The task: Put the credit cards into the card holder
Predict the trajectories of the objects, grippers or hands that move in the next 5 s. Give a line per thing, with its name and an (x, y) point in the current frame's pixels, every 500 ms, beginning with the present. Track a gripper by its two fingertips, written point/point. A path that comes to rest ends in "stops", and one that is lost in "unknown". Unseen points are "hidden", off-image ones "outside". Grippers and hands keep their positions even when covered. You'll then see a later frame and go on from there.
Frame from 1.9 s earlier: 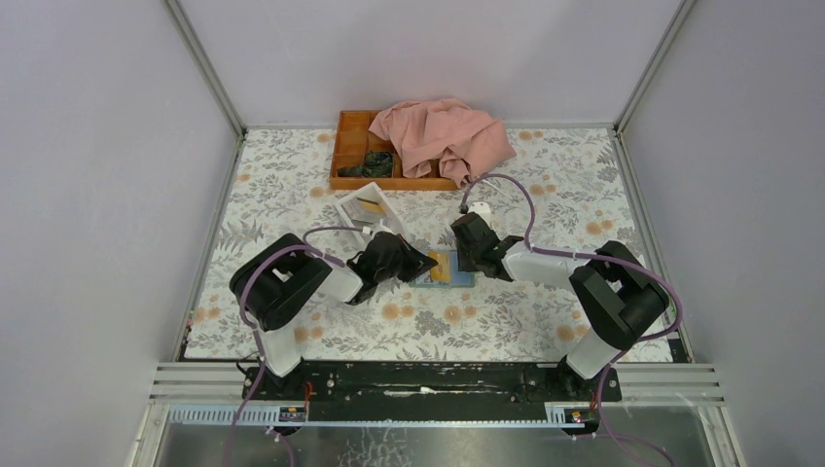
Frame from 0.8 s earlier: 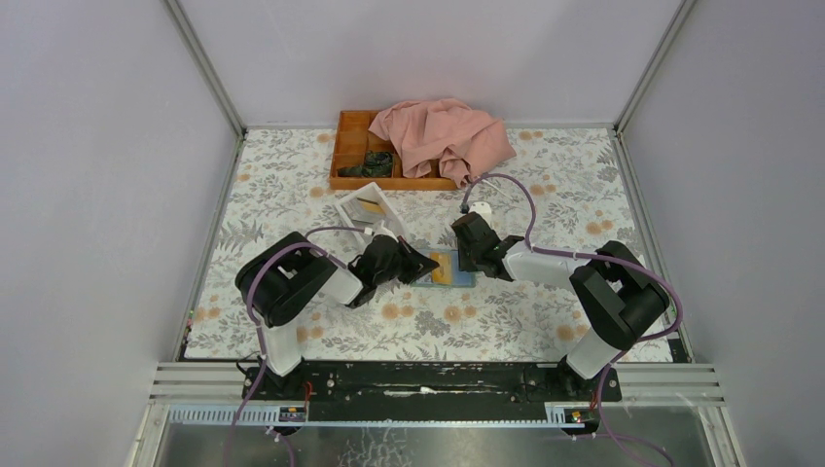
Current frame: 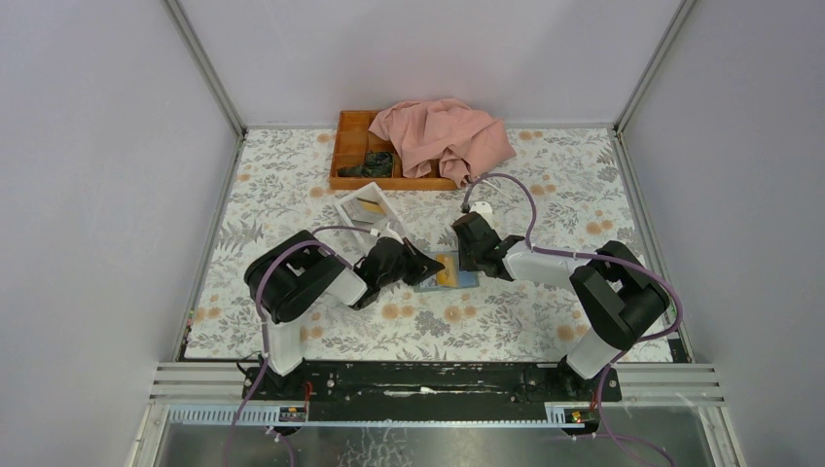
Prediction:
robot's left gripper: (442, 264)/(442, 264) (444, 266)/(444, 266) (437, 266)/(437, 266) (443, 264)/(443, 264) (450, 266)/(451, 265) (444, 272)/(460, 260) (438, 273)/(458, 262) (434, 273)/(457, 264) (432, 273)/(451, 266) stops
robot's right gripper: (463, 260)/(472, 259) (463, 260)/(472, 259) (463, 260)/(472, 259) (464, 261)/(472, 260) (466, 260)/(475, 260) (466, 262)/(476, 261) (467, 262)/(476, 261) (466, 259)/(475, 259) (463, 261)/(466, 261) (456, 268)/(457, 268) (453, 266)/(454, 266)

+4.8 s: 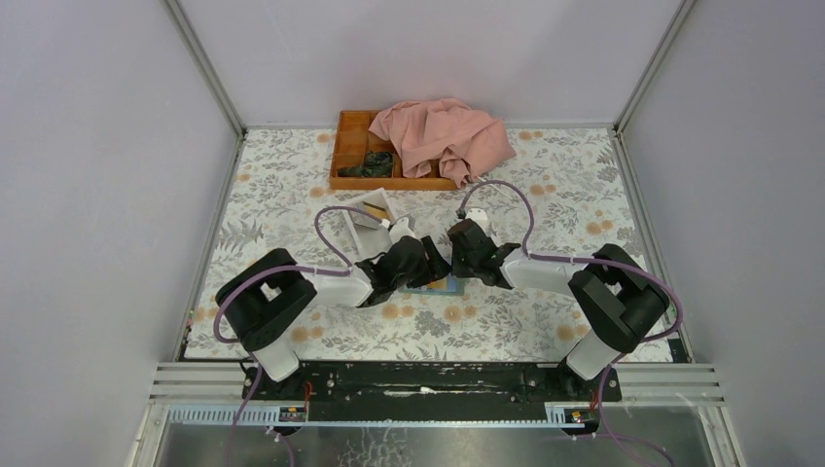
robot's left gripper: (430, 271)/(448, 265) (422, 271)/(442, 264) (420, 268)/(428, 266) (417, 270)/(417, 270) (428, 273)/(428, 273) (435, 275)/(435, 275) stops
robot's right gripper: (454, 266)/(454, 266) (459, 267)/(459, 267) (460, 268)/(461, 268) (460, 268)/(461, 268) (460, 268)/(461, 268) (460, 268)/(461, 268) (462, 267)/(462, 267) (465, 269)/(470, 269) (466, 270)/(472, 270) (469, 270)/(472, 270) (471, 275)/(473, 275)

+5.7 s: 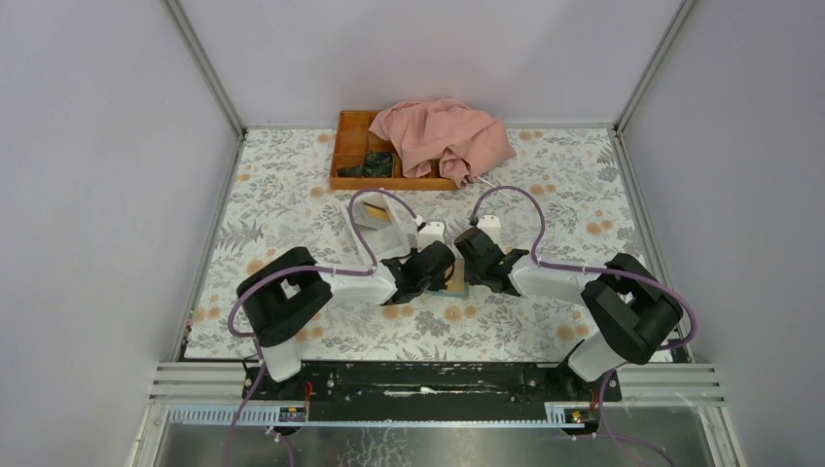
robot's left gripper: (440, 274)/(440, 274) (418, 248)/(434, 246) (366, 224)/(399, 212) (325, 241)/(350, 217) (323, 253)/(345, 228) (323, 252)/(344, 228) (327, 250)/(348, 226) (331, 252)/(352, 229) (333, 252)/(354, 229) (334, 251)/(355, 228) (333, 243)/(353, 219)
robot's right gripper: (471, 272)/(473, 272) (463, 258)/(473, 257) (407, 198)/(428, 189) (368, 189)/(389, 178) (358, 210)/(375, 199) (356, 212)/(372, 202) (358, 211)/(368, 206) (359, 210)/(365, 208) (359, 211)/(363, 209) (363, 207)/(365, 206) (384, 203)/(384, 203)

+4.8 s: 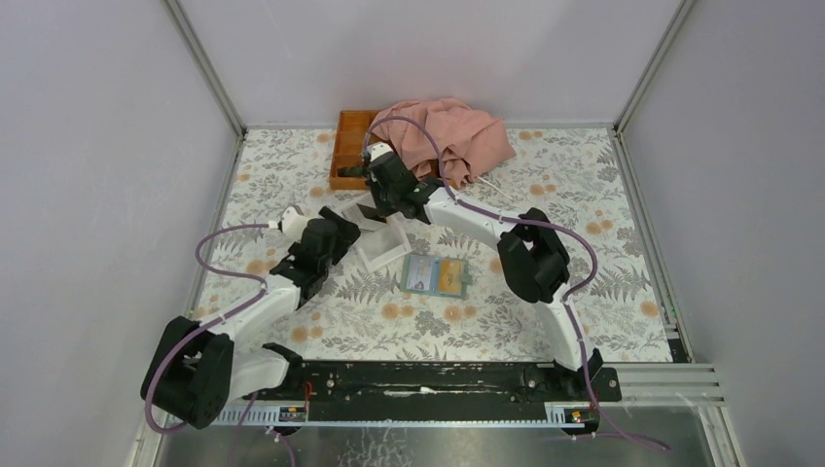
gold credit card: hidden hidden (449, 285) (455, 303) (455, 322) (452, 328) (451, 330) (451, 286) (449, 274) stops
robot's left gripper: (334, 248)/(354, 224) (341, 240)/(361, 218) (376, 251)/(392, 242) (425, 287)/(438, 293) (441, 297)/(448, 310) (449, 318)/(451, 327) (452, 326)/(452, 326) (451, 282)/(451, 282) (447, 269)/(447, 269) stops
robot's right gripper: (379, 205)/(379, 205) (395, 206)/(395, 206) (442, 259)/(442, 259) (465, 290)/(465, 290) (462, 309)/(462, 309) (459, 314)/(459, 314) (457, 315)/(469, 309) (464, 294)/(483, 289) (454, 283)/(469, 280) (449, 275)/(460, 273) (449, 270)/(451, 270)

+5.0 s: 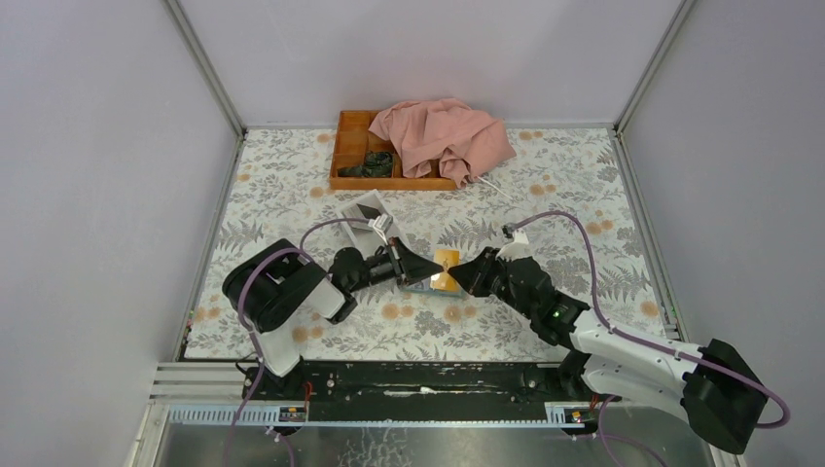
gold credit card: (445, 271) (440, 273) (444, 263) (448, 271) (460, 274) (470, 276) (474, 276) stops
robot's left gripper: (443, 264)/(443, 264) (423, 256)/(424, 249) (412, 255)/(413, 253) (412, 263)/(413, 262) stops
robot's right gripper: (449, 270)/(451, 270) (441, 273)/(441, 273) (447, 258)/(447, 258) (456, 266)/(456, 266) (469, 272)/(469, 272) (476, 274)/(476, 274) stops

